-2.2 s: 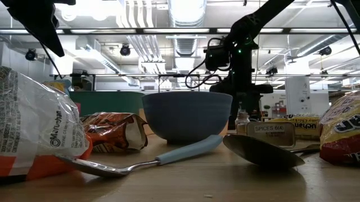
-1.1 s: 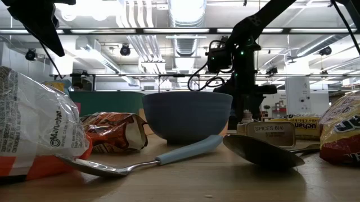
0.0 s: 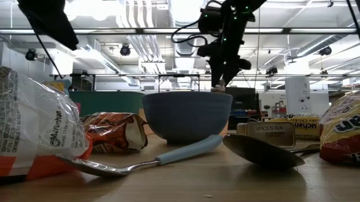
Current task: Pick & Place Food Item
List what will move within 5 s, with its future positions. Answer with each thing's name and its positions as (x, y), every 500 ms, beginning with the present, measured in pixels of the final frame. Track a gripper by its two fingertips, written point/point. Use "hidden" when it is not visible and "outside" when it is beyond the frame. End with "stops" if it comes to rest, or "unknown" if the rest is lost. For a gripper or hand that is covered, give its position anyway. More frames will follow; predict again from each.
robot's left gripper: (77, 49)/(78, 43) (95, 31)/(91, 23) (94, 32)/(90, 25) (92, 34)/(88, 26) (92, 34)/(87, 26) (90, 35)/(86, 27) (87, 36)/(83, 27) (85, 37)/(79, 27) stops
robot's right gripper: (213, 87)/(220, 88) (211, 104)/(217, 104) (208, 119)/(213, 119) (206, 119)/(213, 119) (203, 115)/(211, 115) (209, 89)/(218, 91) (239, 71)/(249, 73) (268, 96)/(271, 93) (271, 119)/(274, 117) (273, 125)/(273, 123) (275, 135)/(273, 131)

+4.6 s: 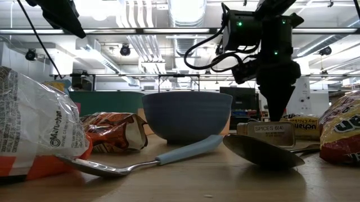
yellow Maruchan ramen packet: (297, 127) (297, 127) (297, 125) (293, 121) (285, 113) (268, 89) (242, 58) (211, 34) (200, 20) (199, 19) (197, 22)
robot's left gripper: (85, 37)/(79, 27) (85, 37)/(79, 27) (85, 37)/(79, 28) (85, 37)/(79, 28) (84, 37)/(79, 27) (95, 39)/(96, 31) (121, 23)/(122, 12) (144, 8)/outside (175, 8)/(188, 5) (187, 7)/(201, 3) (190, 9)/(198, 7)
robot's right gripper: (274, 125)/(273, 123) (276, 138)/(273, 134) (275, 136)/(275, 135) (269, 131)/(269, 131) (257, 108)/(257, 108) (243, 75)/(243, 75) (232, 35)/(232, 35) (206, 11)/(206, 11) outside outside outside

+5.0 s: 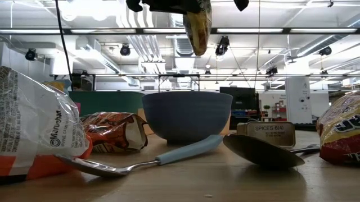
yellow Maruchan ramen packet: (197, 22) (196, 23) (194, 22) (181, 16) (152, 15) (105, 21) (57, 28) (30, 47) (28, 68) (28, 84) (29, 93)
robot's left gripper: (190, 9)/(198, 7) (193, 8)/(193, 8) (187, 6)/(187, 6) (182, 5)/(182, 5) outside outside outside outside outside outside outside
robot's right gripper: outside outside outside outside outside outside/(221, 12) (214, 11)/(225, 24) (216, 14)/(227, 26) (215, 18)/(226, 30) (216, 22)/(227, 33) (216, 21)/(228, 34)

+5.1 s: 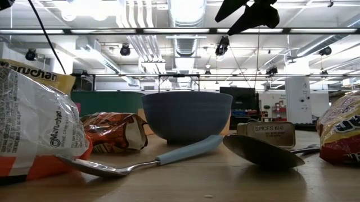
yellow Maruchan ramen packet: (29, 94) (33, 99) (32, 100) stops
robot's left gripper: outside outside outside (0, 87)/outside outside outside outside outside (3, 52)/(3, 42) (15, 46)/(16, 39) (17, 44)/(16, 36)
robot's right gripper: (216, 21)/(228, 34) (214, 21)/(225, 34) (214, 26)/(225, 39) (212, 23)/(224, 37) (212, 23)/(224, 37) (212, 23)/(223, 37) (212, 24)/(223, 38) (212, 24)/(223, 38) (212, 24)/(223, 38) (214, 25)/(225, 40) (214, 26)/(225, 43)

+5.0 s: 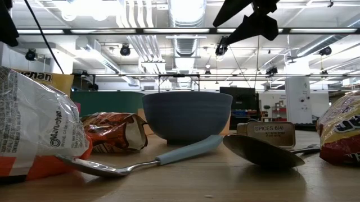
green-handled spoon: hidden hidden hidden hidden hidden hidden hidden hidden hidden (355, 27) (315, 23)
robot's left gripper: (17, 44)/(16, 36) (39, 35)/(37, 27) (37, 36)/(36, 28) (36, 36)/(33, 28) (37, 35)/(34, 27) (36, 32)/(33, 24) (36, 32)/(33, 23) (36, 30)/(33, 20) (36, 30)/(33, 20) (41, 21)/(37, 10) (72, 26)/(71, 17)
robot's right gripper: (214, 26)/(225, 43) (229, 36)/(241, 51) (282, 48)/(299, 58) outside outside outside outside outside outside outside (309, 32)/(308, 33)

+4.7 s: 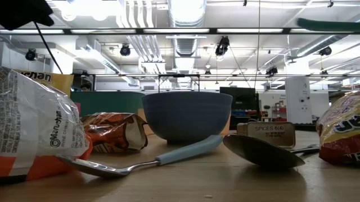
green-handled spoon: (355, 27) (287, 21) (239, 23) (203, 26) (172, 13) (161, 7) (157, 10) (153, 16) (141, 24) (120, 43) (110, 58)
robot's left gripper: (54, 23)/(52, 13) (88, 22)/(88, 12) (118, 8)/outside (127, 20)/outside (130, 30)/outside (131, 21)/outside (136, 20)/outside (134, 15)/(134, 10) (123, 40)/(123, 37) (103, 53)/(103, 53) (98, 63)/(99, 63)
robot's right gripper: outside (261, 19)/(260, 21) (236, 14)/(235, 15) (211, 41)/(210, 41) (171, 12)/(170, 11) (167, 15)/(166, 14) (164, 15)/(163, 14) (162, 12)/(159, 9) outside outside outside

